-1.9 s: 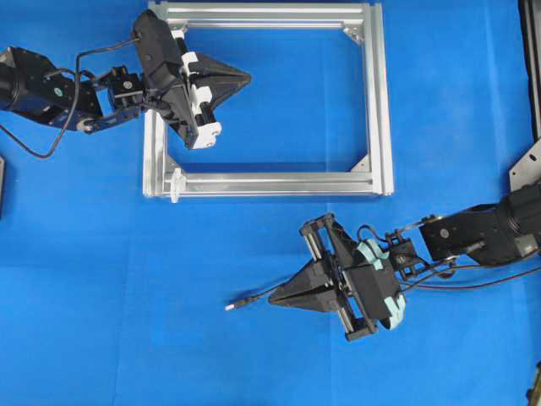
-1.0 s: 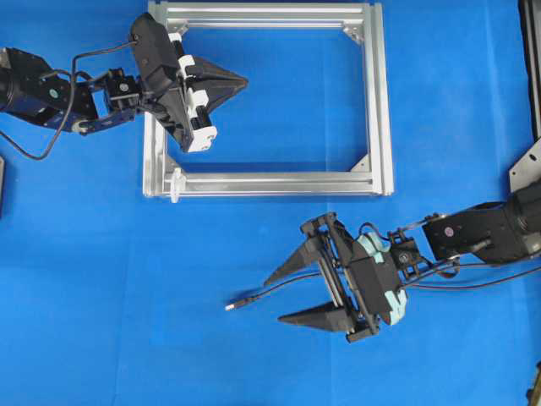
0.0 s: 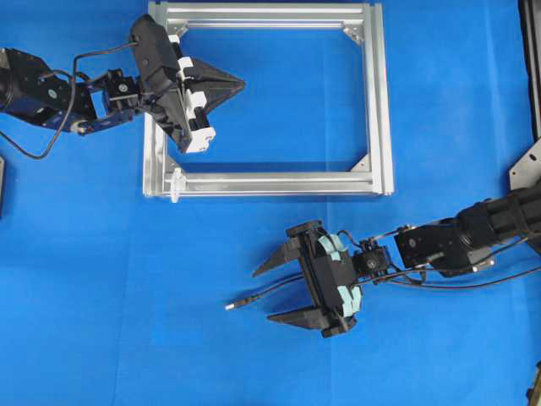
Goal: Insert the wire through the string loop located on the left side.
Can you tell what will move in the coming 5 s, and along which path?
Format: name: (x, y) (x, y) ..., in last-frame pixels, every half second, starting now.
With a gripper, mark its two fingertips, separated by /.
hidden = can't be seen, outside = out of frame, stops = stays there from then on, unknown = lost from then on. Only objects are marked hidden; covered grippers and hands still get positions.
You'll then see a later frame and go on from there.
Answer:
black wire with plug: (383, 282) (383, 284) (382, 284) (382, 279) (382, 278) (382, 278) (382, 278) (381, 269) (377, 246) (372, 231) (366, 217)
robot's right gripper: (270, 324)/(257, 277) (264, 301)/(264, 300) (265, 300)/(265, 299) (267, 298)/(266, 297) (268, 297)/(267, 296) (268, 297)/(268, 296) (268, 297)/(268, 296) (268, 297)/(268, 296) (256, 239)/(256, 238) (257, 184)/(257, 183) (238, 182)/(238, 181)

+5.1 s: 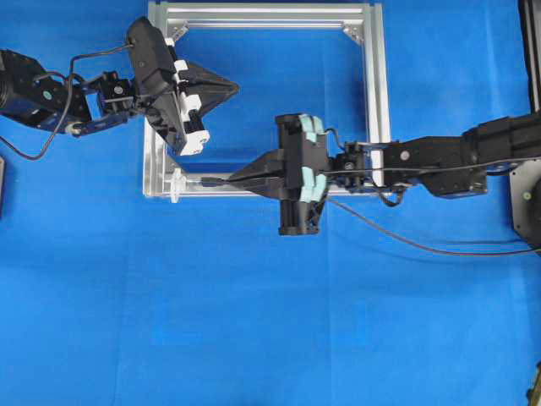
black wire with plug: (363, 219) (357, 222) (357, 222) (357, 222) (356, 222) (353, 223) (339, 227) (335, 229) stops
robot's left gripper: (231, 92)/(232, 95) (231, 93)/(232, 96) (231, 92)/(232, 96) (231, 92)/(232, 96) (231, 92)/(232, 96) (231, 92)/(232, 96) (231, 92)/(232, 96) (229, 93)/(231, 96) (177, 102)/(178, 106) (129, 111)/(130, 115) (132, 169)/(132, 173)
robot's right gripper: (230, 182)/(230, 181) (221, 184)/(221, 183) (221, 184)/(221, 183) (221, 184)/(221, 183) (221, 184)/(221, 183) (214, 184)/(214, 183) (175, 184)/(175, 183) stops

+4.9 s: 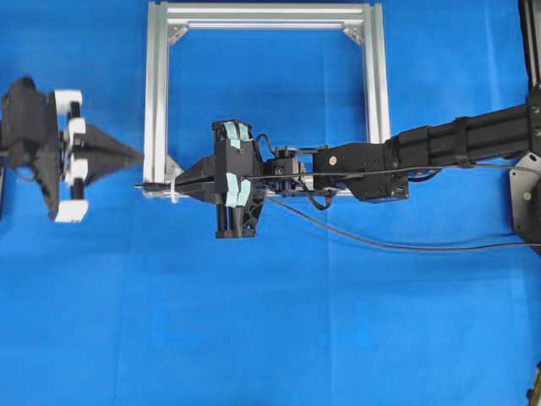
black wire with plug: (335, 229) (335, 229) (335, 229) (335, 229) (335, 229) (335, 229) (335, 229) (335, 229) (335, 229) (328, 230) (311, 231)
robot's left gripper: (133, 163)/(133, 166) (131, 178)/(131, 181) (132, 154)/(129, 206) (142, 161)/(140, 214) (151, 165)/(149, 217) (151, 176)/(150, 206) (153, 186)/(153, 194) (153, 186)/(153, 194) (153, 186)/(153, 194) (150, 186)/(149, 194) (106, 183)/(105, 191)
robot's right gripper: (172, 185)/(172, 184) (171, 185)/(171, 184) (171, 185)/(171, 184) (172, 185)/(172, 184) (171, 185)/(171, 184) (172, 185)/(172, 184) (172, 185)/(172, 184) (177, 186)/(177, 185) (185, 215)/(189, 161) stops

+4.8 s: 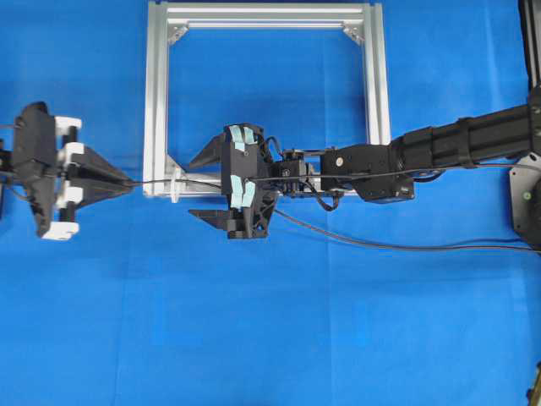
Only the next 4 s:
black wire with plug: (318, 230) (299, 233) (285, 227) (284, 227) (287, 227) stops
robot's left gripper: (120, 183)/(120, 191) (82, 179)/(81, 187) (47, 177)/(46, 185) (47, 175)/(46, 184) (54, 157)/(45, 207) (55, 153)/(45, 211) (57, 145)/(47, 204) (64, 143)/(54, 202) (65, 143)/(55, 202)
robot's right gripper: (185, 215)/(189, 161) (185, 215)/(189, 161) (185, 215)/(189, 161) (185, 215)/(189, 161) (185, 215)/(189, 161) (182, 213)/(187, 158) (183, 198)/(187, 135) (189, 192)/(193, 126) (189, 192)/(193, 126)

